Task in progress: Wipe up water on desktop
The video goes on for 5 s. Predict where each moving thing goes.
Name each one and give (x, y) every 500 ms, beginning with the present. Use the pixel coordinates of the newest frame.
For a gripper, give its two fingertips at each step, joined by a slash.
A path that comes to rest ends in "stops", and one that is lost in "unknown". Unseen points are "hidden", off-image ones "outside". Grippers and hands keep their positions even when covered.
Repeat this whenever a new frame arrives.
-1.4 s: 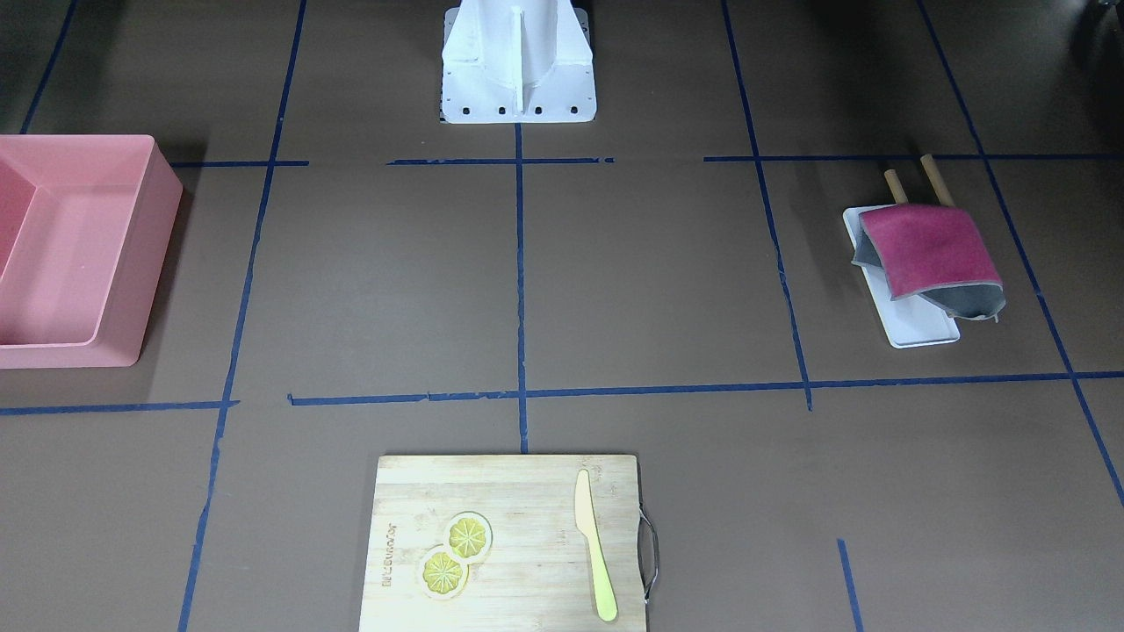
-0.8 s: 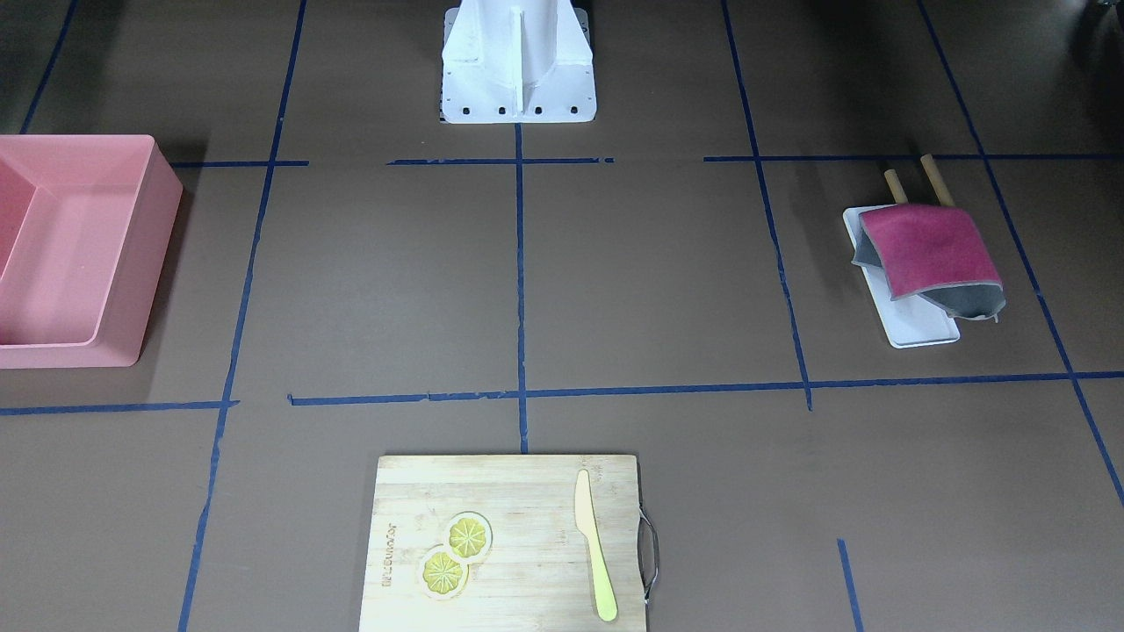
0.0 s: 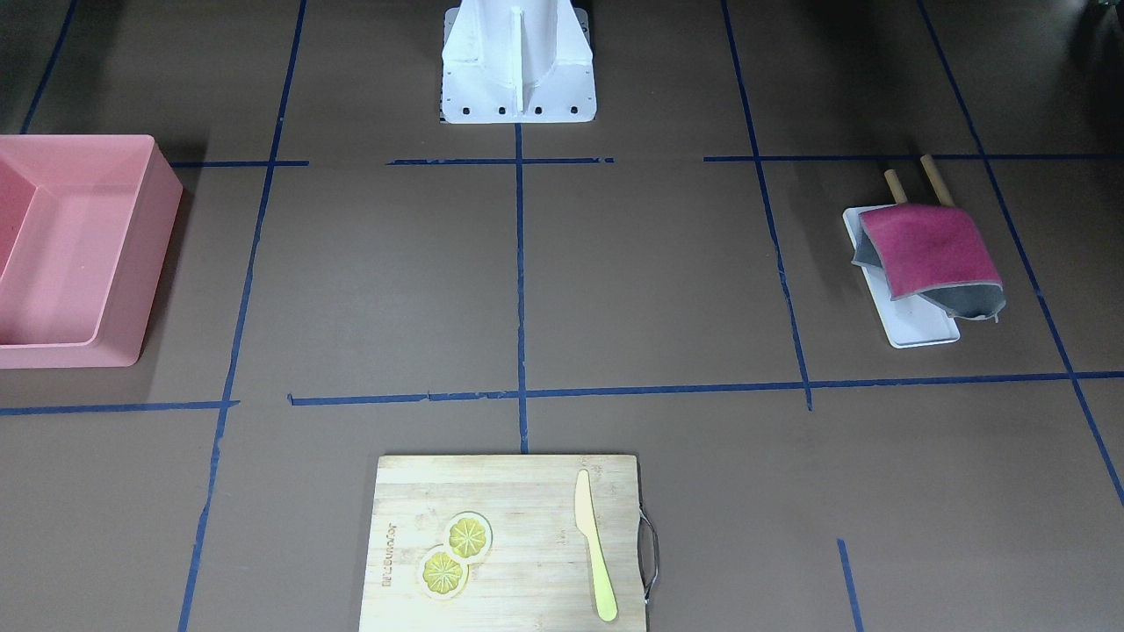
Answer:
pink and grey cloth: (929, 260) (929, 260) (929, 260) (929, 260) (929, 260) (930, 260) (930, 260) (932, 257) (935, 247) (939, 236) (927, 232)
robot's left gripper: outside outside (1118, 247)/(1064, 238) (1029, 245)/(982, 240) (1004, 245)/(962, 241) (992, 247)/(958, 243) (974, 244)/(969, 243) (962, 231)/(962, 231) (980, 216)/(980, 216) (1000, 202)/(1000, 202) (963, 197)/(963, 197)

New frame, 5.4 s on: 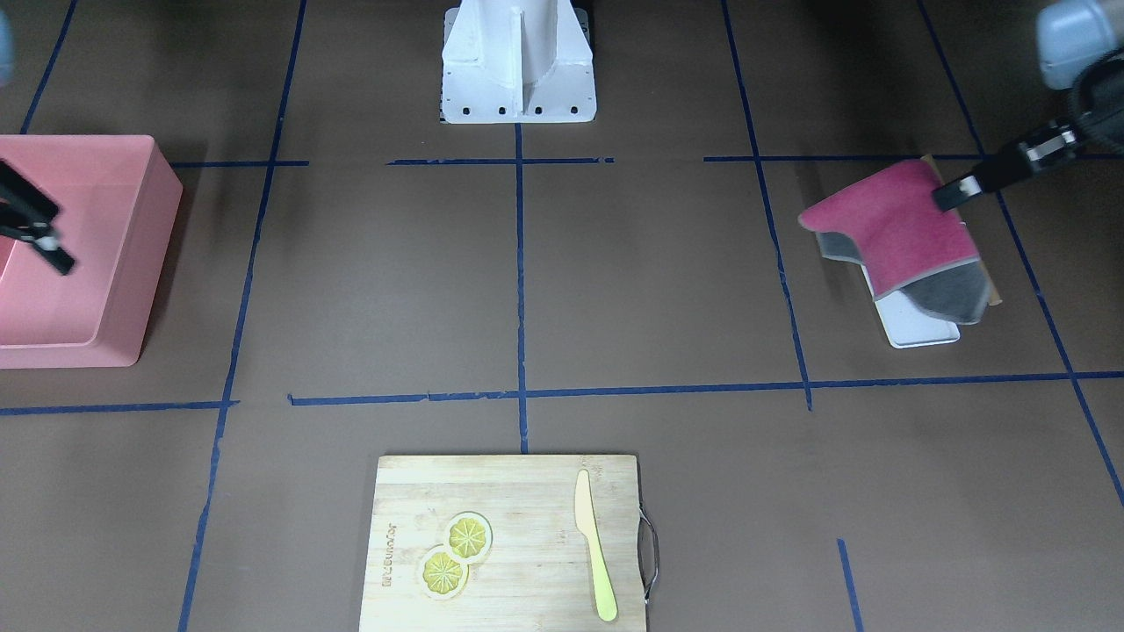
pink and grey cloth: (901, 235) (788, 242) (676, 249) (563, 256) (535, 245) (516, 231) (505, 223) (509, 224) (512, 224) (505, 219) (485, 217)
robot's left gripper: (883, 214)/(883, 215) (751, 228)/(751, 228) (636, 234)/(636, 234) (563, 229)/(563, 229) (515, 209)/(514, 209) (504, 196)/(503, 196) (502, 193)/(501, 193) (502, 192)/(501, 193) (503, 193)/(502, 193) (504, 192)/(501, 193) (534, 182)/(487, 189)
robot's right gripper: (161, 265)/(76, 301) (373, 225)/(297, 263) (485, 182)/(421, 216) (506, 168)/(447, 202) (510, 169)/(452, 203) (512, 170)/(455, 204) (512, 172)/(460, 204) (504, 186)/(478, 201) (493, 192)/(492, 193) stops

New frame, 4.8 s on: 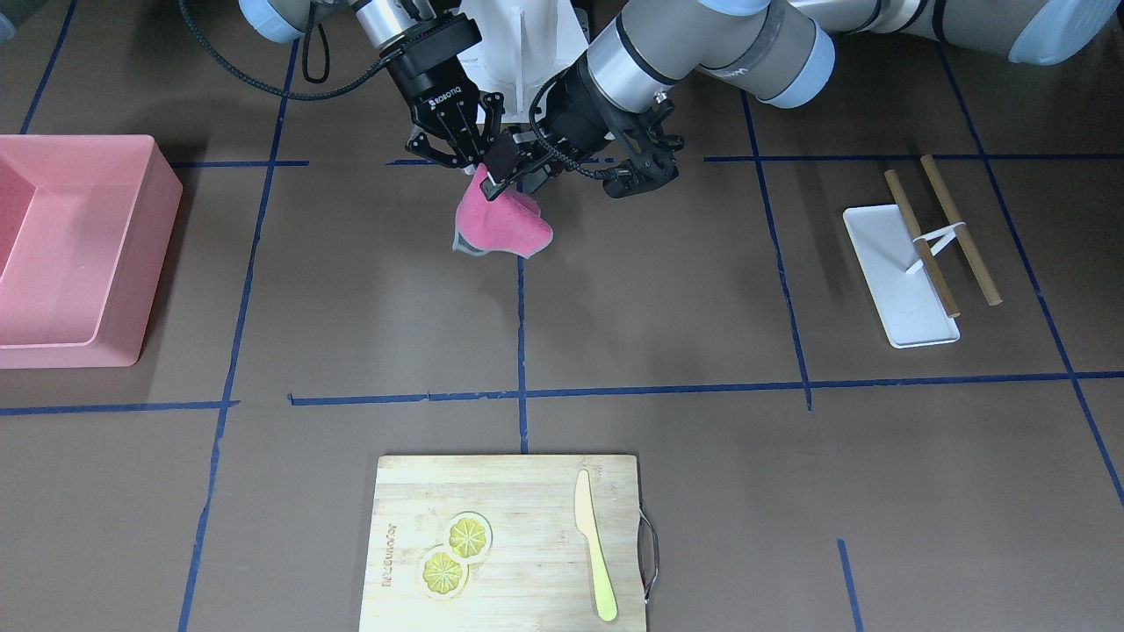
pink and grey cloth: (501, 216) (461, 217) (421, 219) (386, 211) (353, 199) (366, 183) (372, 198) (345, 245) (318, 293) (338, 298) (400, 263)
robot's left gripper: (521, 187)/(489, 193) (561, 188)/(507, 196) (694, 194)/(647, 203) (826, 192)/(783, 194) (983, 203)/(921, 203) (1059, 185)/(984, 187) (1070, 177)/(995, 179) (1072, 176)/(997, 178) (1084, 180)/(1010, 181) outside/(1056, 203) outside/(1081, 228)
robot's right gripper: (493, 191)/(492, 192) (483, 194)/(481, 195) (429, 192)/(427, 192) (358, 172)/(357, 172) (345, 158)/(343, 158) (356, 133)/(355, 133) (379, 174)/(377, 174) (343, 253)/(342, 253) (289, 301)/(287, 301) (292, 314)/(291, 314) (387, 265)/(386, 265)

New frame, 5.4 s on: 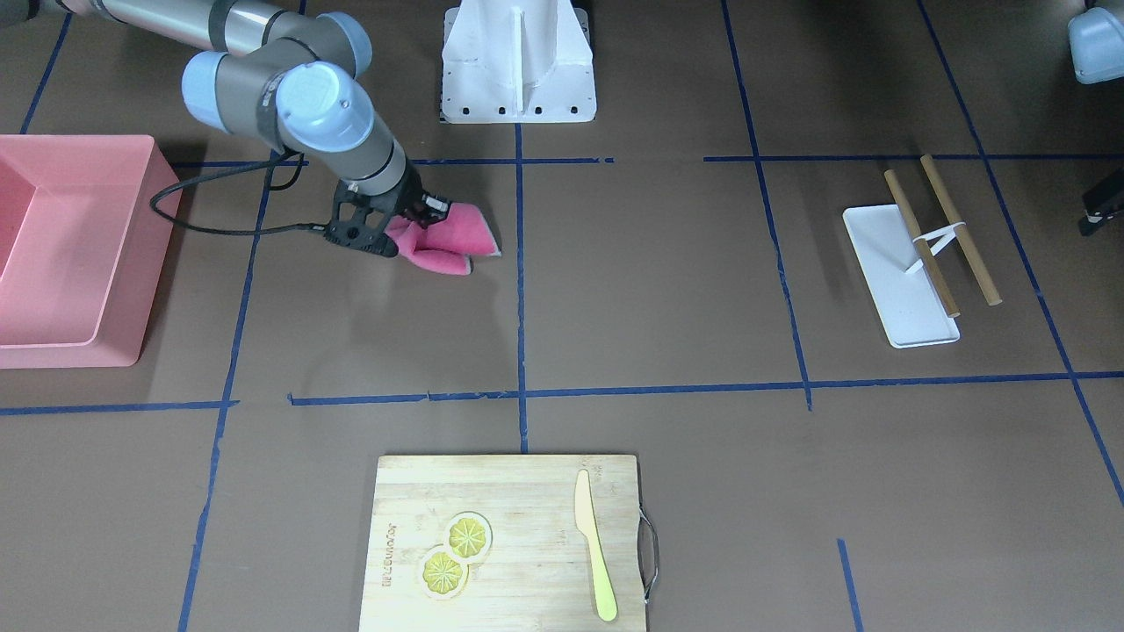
pink and grey cloth: (446, 237) (416, 256) (386, 276) (350, 287) (281, 261) (211, 236) (133, 223) (55, 211) (19, 216) (56, 249) (79, 269)
robot's left gripper: outside/(1087, 230) outside/(1090, 230) outside/(1090, 231) outside/(1091, 231) outside/(1091, 231) outside/(1091, 231) outside/(1115, 229) outside outside outside outside
robot's right gripper: (431, 218)/(429, 218) (423, 225)/(421, 225) (371, 273)/(369, 273) (322, 297)/(321, 297) (274, 290)/(272, 290) (187, 218)/(185, 218) (53, 154)/(51, 154) outside outside outside outside

